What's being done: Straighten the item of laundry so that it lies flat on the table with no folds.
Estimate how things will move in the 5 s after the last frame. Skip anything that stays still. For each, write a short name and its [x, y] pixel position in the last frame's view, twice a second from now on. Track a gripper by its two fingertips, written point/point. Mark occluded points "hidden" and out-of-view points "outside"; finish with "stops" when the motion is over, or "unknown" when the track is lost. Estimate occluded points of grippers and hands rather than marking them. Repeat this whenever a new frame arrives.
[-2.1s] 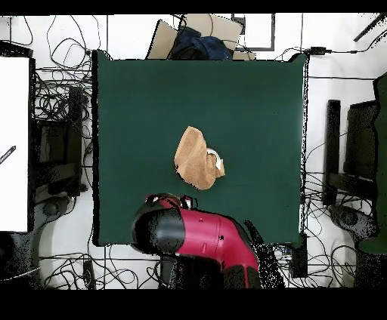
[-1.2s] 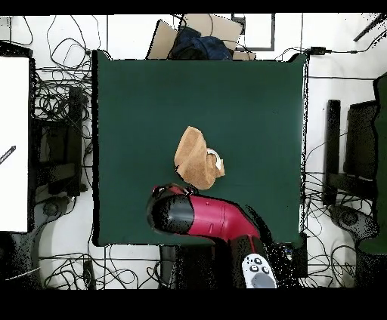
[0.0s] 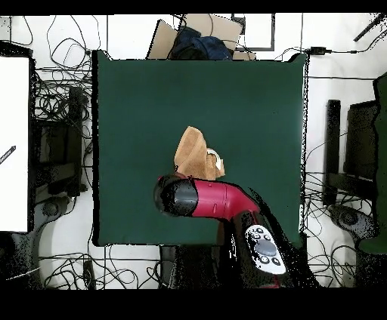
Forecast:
gripper: [171, 181]/[183, 180] [172, 175]/[184, 174] [172, 169]/[185, 168] [175, 163]/[187, 162] [178, 153]/[191, 153] [179, 153]/[191, 152] [178, 159]/[190, 158] [181, 158]/[192, 157] [184, 155]/[195, 155] [186, 155]/[197, 155] [186, 151]/[197, 151]

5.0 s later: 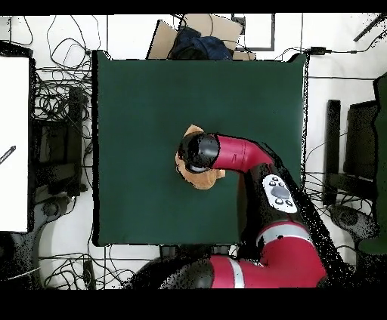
gripper: [186, 151]/[197, 151] [178, 141]/[190, 140] [176, 135]/[188, 134] [177, 138]/[188, 138] [176, 143]/[187, 144] [169, 140]/[180, 139] [167, 135]/[178, 135] [170, 134]/[181, 134] [170, 134]/[181, 134] [169, 123]/[181, 122] [170, 114]/[182, 114]

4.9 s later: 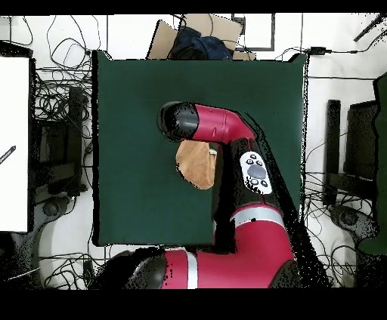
gripper: [170, 115]/[182, 115] [172, 115]/[184, 115] [173, 115]/[185, 115] [180, 115]/[192, 115] [182, 119]/[193, 120] [178, 126]/[189, 127] [177, 133]/[189, 133] [178, 131]/[189, 132] [175, 131]/[187, 132] stops

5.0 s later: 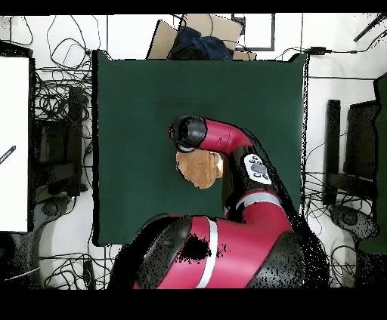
gripper: [175, 132]/[185, 132] [174, 130]/[185, 130] [174, 126]/[185, 127] [175, 125]/[186, 125] [185, 124]/[185, 124] [185, 124]/[185, 124] [184, 127]/[184, 127] [189, 127]/[189, 127] [189, 129]/[189, 129] [186, 126]/[186, 126] [181, 122]/[189, 123]

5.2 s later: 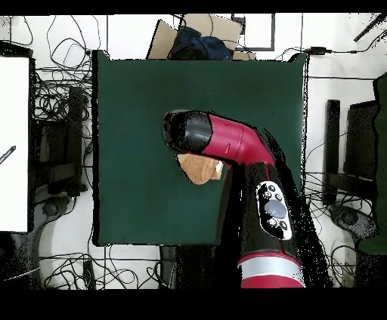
gripper: [177, 121]/[190, 123] [171, 118]/[184, 120] [171, 123]/[184, 125] [181, 125]/[193, 127] [188, 123]/[200, 126] [188, 124]/[200, 127] [188, 126]/[199, 129] [188, 132]/[199, 135] [187, 132]/[197, 135] [185, 130]/[195, 133] [181, 126]/[191, 128]

